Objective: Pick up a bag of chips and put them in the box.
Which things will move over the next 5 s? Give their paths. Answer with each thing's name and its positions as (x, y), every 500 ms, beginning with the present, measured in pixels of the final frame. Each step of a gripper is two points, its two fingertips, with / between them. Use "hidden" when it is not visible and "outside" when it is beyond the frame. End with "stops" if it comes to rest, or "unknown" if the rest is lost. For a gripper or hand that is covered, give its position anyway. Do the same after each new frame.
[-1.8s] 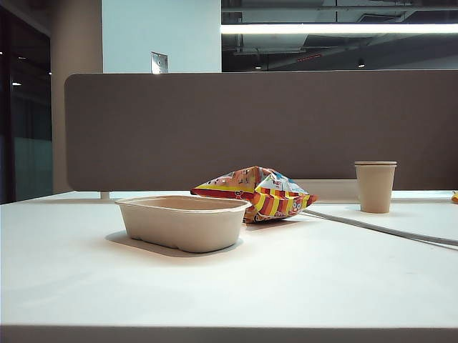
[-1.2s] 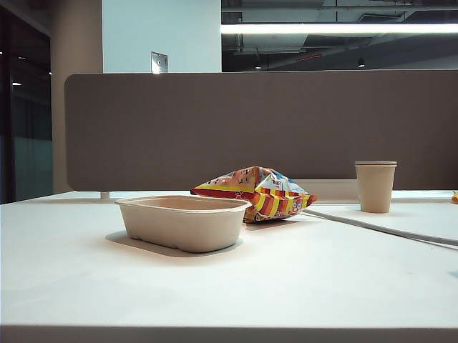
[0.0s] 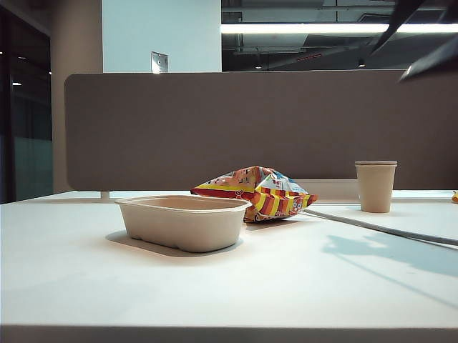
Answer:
colorful bag of chips: (256, 195) (256, 195) (256, 195) (256, 195) (256, 195) (256, 195) (256, 195) (257, 195) (254, 195) (247, 195) (242, 195)
robot's left gripper: outside outside outside outside (73, 45)/outside (73, 40)/outside stops
robot's right gripper: (380, 47)/(401, 69) (306, 129)/(328, 155) (290, 125)/(309, 149) (286, 152)/(305, 175) (284, 169)/(313, 207) (279, 168)/(305, 206) (278, 170)/(303, 207) (276, 174)/(301, 211) (280, 184)/(296, 207) (283, 189)/(290, 199) (273, 177)/(299, 212)

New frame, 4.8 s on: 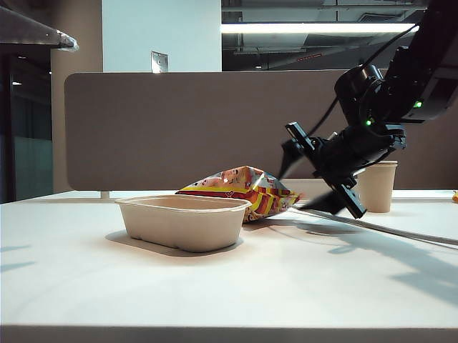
colorful bag of chips: (242, 195) (243, 195) (232, 194) (231, 195) (231, 195) (231, 195) (231, 195) (231, 195) (231, 195) (231, 194) (230, 184)
robot's left gripper: (73, 39)/outside (73, 39)/outside (73, 39)/outside (73, 39)/outside (73, 39)/outside (71, 46)/outside (76, 41)/outside (114, 57)/(134, 16) (136, 88)/(165, 64) stops
robot's right gripper: (279, 184)/(293, 204) (270, 172)/(297, 208) (254, 171)/(288, 192) (258, 138)/(287, 152) (251, 131)/(272, 130) (239, 156)/(260, 151) (234, 172)/(256, 166) (232, 177)/(255, 171) (231, 182)/(254, 177) (228, 199)/(252, 196) (233, 199)/(251, 196)

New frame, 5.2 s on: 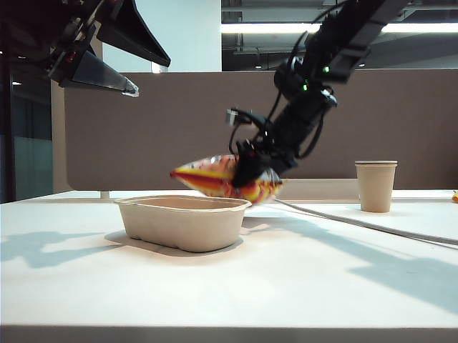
colorful bag of chips: (229, 179) (211, 146) (186, 137) (174, 144) (173, 159) (172, 182) stops
robot's left gripper: (137, 87)/(166, 62) (137, 59)/(165, 32) (119, 6)/outside outside outside outside outside outside outside outside outside
robot's right gripper: (232, 188)/(251, 187) (225, 126)/(245, 136) (187, 135)/(213, 147) (167, 139)/(199, 145) (173, 159)/(208, 165) (169, 171)/(207, 176) (164, 157)/(211, 165) outside outside outside outside

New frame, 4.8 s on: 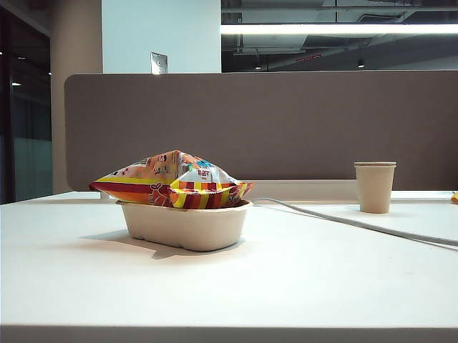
robot's left gripper: outside outside outside outside outside (1, 80)/(11, 70) outside/(7, 102) outside/(4, 113) outside/(3, 125) outside outside
robot's right gripper: outside outside outside outside (395, 4)/(407, 19) (389, 63)/(402, 70) (393, 81)/(405, 85) (403, 121)/(417, 123) (399, 131)/(411, 133) (399, 135)/(411, 137) (399, 135)/(411, 137)

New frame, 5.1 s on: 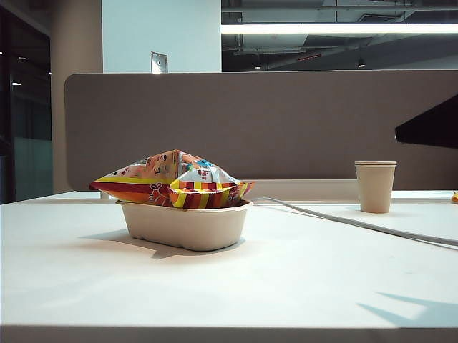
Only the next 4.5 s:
robot's right gripper: (399, 135)/(411, 137) (408, 115)/(421, 117) outside outside stops

